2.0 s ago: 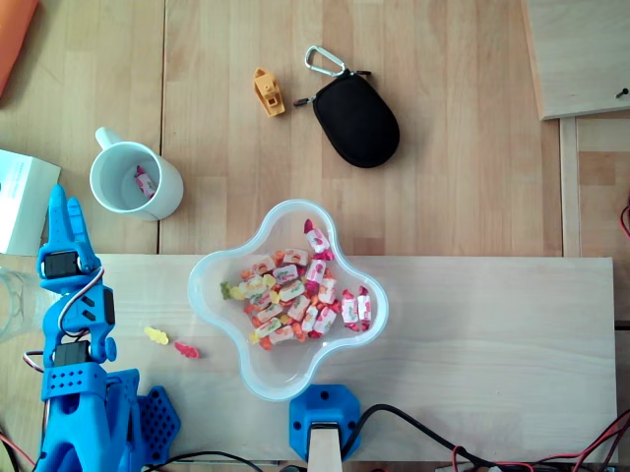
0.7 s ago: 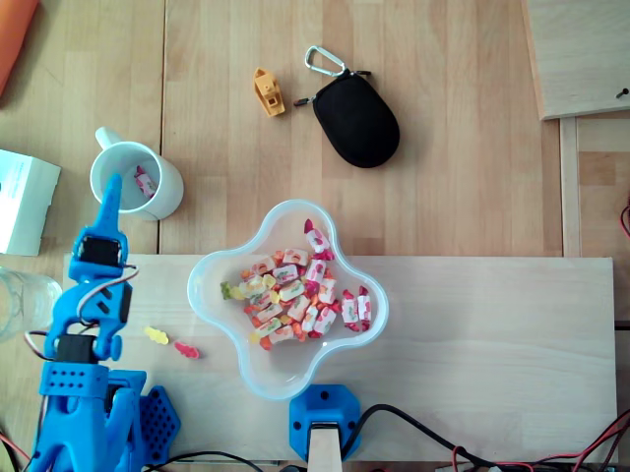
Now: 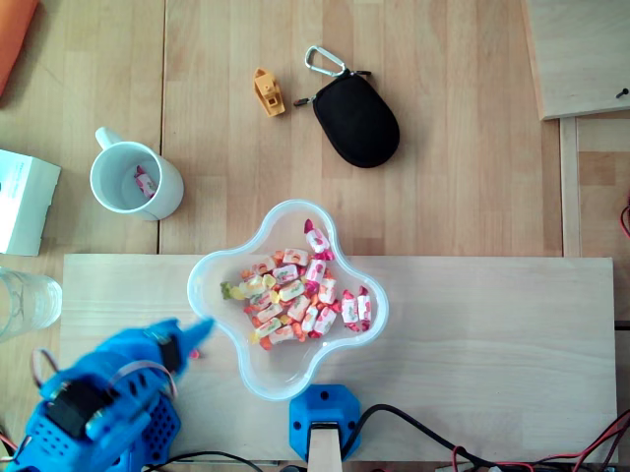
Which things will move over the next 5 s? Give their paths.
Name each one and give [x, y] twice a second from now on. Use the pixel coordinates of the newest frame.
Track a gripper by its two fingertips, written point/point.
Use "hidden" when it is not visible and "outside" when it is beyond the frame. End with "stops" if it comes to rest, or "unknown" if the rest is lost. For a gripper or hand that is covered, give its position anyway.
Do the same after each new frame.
gripper: [177, 316]/[205, 316] [220, 369]/[246, 385] [276, 354]/[298, 374] [279, 353]/[279, 353] [301, 314]/[302, 315] [307, 312]/[308, 312] [326, 313]/[327, 313] [324, 314]/[324, 314] [325, 313]/[325, 313] [323, 314]/[323, 315] [312, 319]/[312, 319]

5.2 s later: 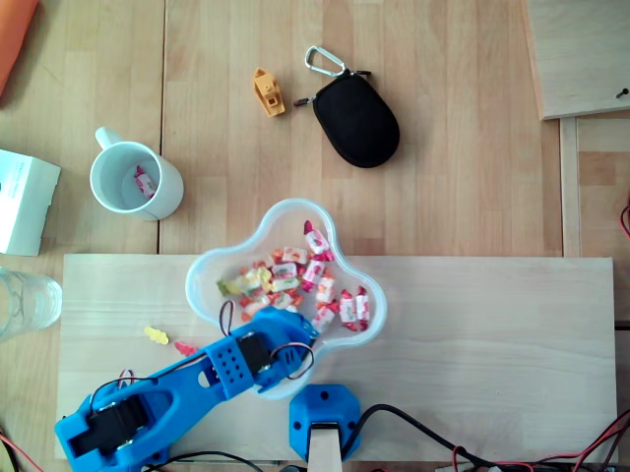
clear plastic candy bowl: [286, 298] [280, 293] [274, 287] [285, 304] [288, 313] stops
red and white wrapped candy: [323, 319] [315, 316] [307, 313] [311, 335] [308, 347] [307, 350] [307, 351] [306, 353] [305, 351] [303, 349] [245, 298]
gripper: [302, 316]/[302, 317] [295, 296]/[296, 297] [290, 317]/[306, 327] [304, 341]/[320, 355] [294, 343]/[305, 362] [293, 343]/[300, 363] [294, 344]/[301, 364] [303, 342]/[308, 362] [303, 342]/[305, 352] [305, 340]/[307, 349] [284, 283]/[289, 291]

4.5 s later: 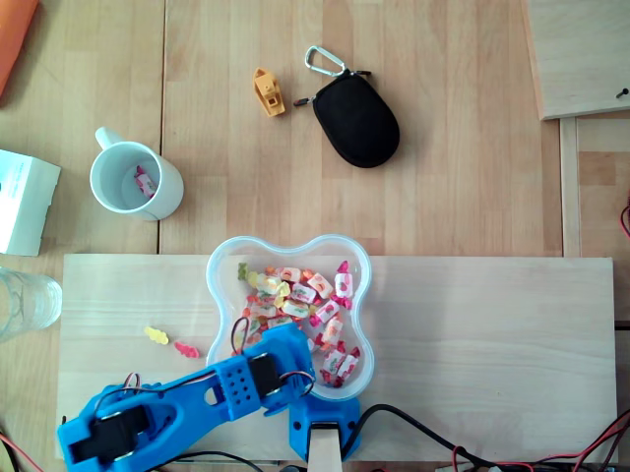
red and white wrapped candy: [303, 349] [245, 298] [188, 247] [130, 196] [127, 183] [121, 167] [114, 167] [129, 180] stops
gripper: [305, 340]/[307, 349] [284, 283]/[289, 291] [170, 205]/[179, 208] [128, 197]/[137, 199] [123, 180]/[132, 183] [112, 169]/[121, 171] [110, 169]/[119, 171] [110, 171]/[126, 175] [99, 172]/[101, 172] [81, 176]/[82, 176] [59, 134]/[59, 134]

